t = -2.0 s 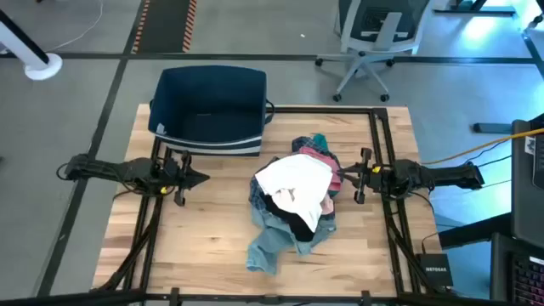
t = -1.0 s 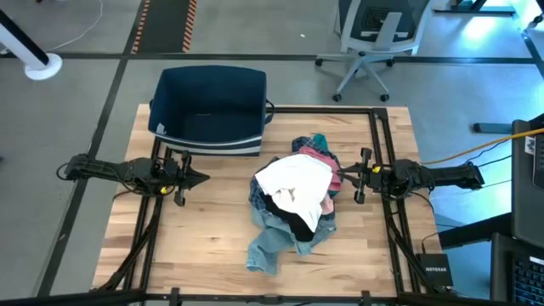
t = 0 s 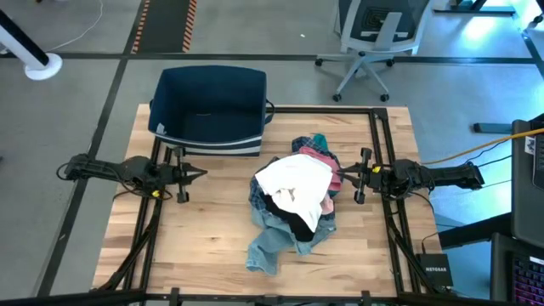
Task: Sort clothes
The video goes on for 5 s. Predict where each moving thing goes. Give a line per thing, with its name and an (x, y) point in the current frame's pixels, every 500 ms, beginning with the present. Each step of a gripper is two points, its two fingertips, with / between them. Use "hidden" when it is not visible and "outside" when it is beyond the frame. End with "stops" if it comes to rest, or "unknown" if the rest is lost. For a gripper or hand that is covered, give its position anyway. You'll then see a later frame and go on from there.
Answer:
robot's left gripper: (206, 172)/(206, 172) (189, 158)/(189, 158) (182, 152)/(182, 152) (189, 136)/(189, 136) (189, 134)/(189, 134) stops
robot's right gripper: (336, 175)/(336, 172) (336, 174)/(336, 172) (336, 174)/(337, 172) (336, 174)/(337, 171) (345, 166)/(346, 163) (335, 158)/(335, 155) (317, 169)/(316, 166) (312, 202)/(308, 191) (306, 208)/(300, 195) (305, 194)/(297, 183) (306, 186)/(302, 181)

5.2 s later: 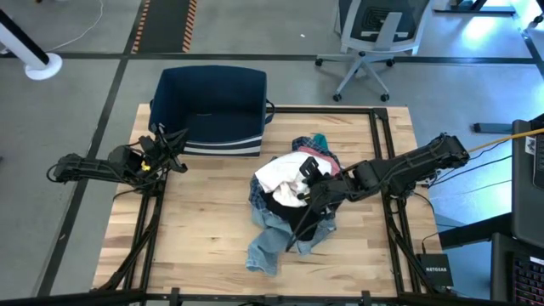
white garment: (292, 178) (280, 167) (268, 156) (254, 140) (239, 123) (229, 111) (237, 124) (244, 137) stops
navy fabric basket: (209, 110) (209, 110) (209, 110) (209, 110) (209, 110) (210, 111) (215, 112) (220, 113) stops
robot's right gripper: (304, 182)/(304, 181) (297, 170)/(297, 169) (283, 137)/(283, 137) (272, 94)/(272, 93) (251, 69)/(252, 68) (236, 88)/(236, 87) (242, 103)/(242, 94) (259, 107)/(255, 95) (281, 128)/(275, 117) (293, 155)/(285, 145) (300, 170)/(293, 160)

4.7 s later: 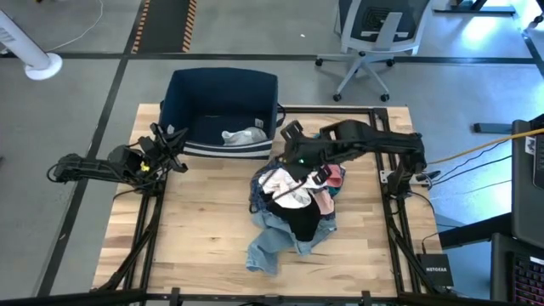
pinkish-white garment: (292, 185) (292, 185) (292, 185) (292, 185) (291, 185) (290, 185) (289, 185) (287, 185) (281, 179) (275, 160) (274, 128)
robot's right gripper: (297, 160)/(289, 150) (303, 174)/(296, 164) (306, 180)/(299, 170) (309, 178)/(302, 169) (313, 195)/(307, 185) (306, 199)/(301, 190) (298, 197)/(294, 188) (293, 192)/(293, 191) (286, 177)/(286, 176) (279, 141)/(279, 141) (277, 97)/(277, 97)

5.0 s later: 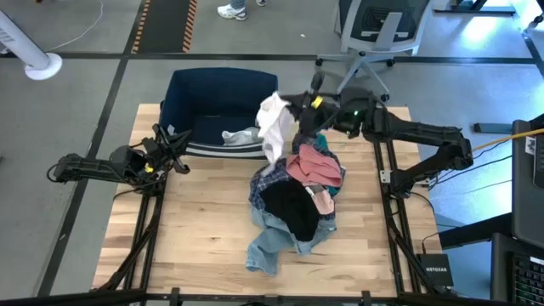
pinkish-white garment: (274, 128) (270, 94) (247, 70) (247, 82) (247, 94) (248, 103) (250, 111) (252, 118) (253, 122) stops
robot's right gripper: (277, 97)/(277, 97) (270, 61)/(270, 60) (249, 33)/(249, 32) (248, 48)/(248, 47) (246, 70)/(246, 69) (248, 80)/(248, 77) (262, 89)/(260, 76) (278, 109)/(274, 97) (291, 147)/(283, 136) (303, 150)/(296, 138) (308, 166)/(304, 154)

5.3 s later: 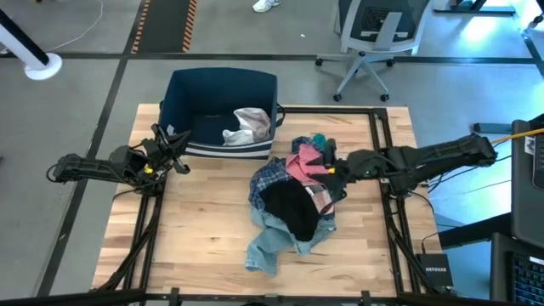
light pink garment: (321, 201) (321, 201) (321, 201) (321, 201) (321, 201) (321, 201) (321, 197) (318, 193) (297, 171) (284, 118) (265, 96)
black garment: (292, 207) (292, 207) (292, 207) (292, 207) (292, 207) (292, 207) (292, 207) (292, 207) (290, 210) (285, 216) (282, 219)
robot's left gripper: (192, 132)/(192, 132) (192, 132)/(192, 132) (197, 136)/(197, 136) (199, 138)/(199, 138) stops
robot's right gripper: (309, 176)/(307, 164) (311, 175)/(308, 165) (321, 190)/(317, 179) (315, 188)/(312, 178) (327, 205)/(322, 194) (330, 205)/(326, 195) (325, 195)/(323, 192) (317, 190)/(316, 190) (297, 153)/(297, 152) (285, 91)/(286, 90) (267, 59)/(268, 58)

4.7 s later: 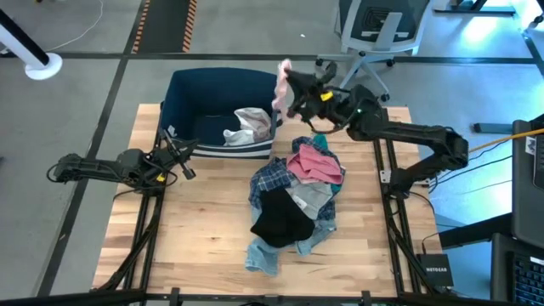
light pink garment: (283, 91) (252, 99) (252, 109) (251, 118) (251, 125) stops
robot's right gripper: (283, 72)/(284, 70) (249, 69)/(249, 67) (259, 92)/(259, 85) (280, 113)/(276, 98) (305, 146)/(299, 132) (320, 165)/(319, 152) (322, 174)/(320, 162) (324, 176)/(321, 164) (326, 187)/(323, 174) (322, 199)/(318, 187) (311, 193)/(307, 183)

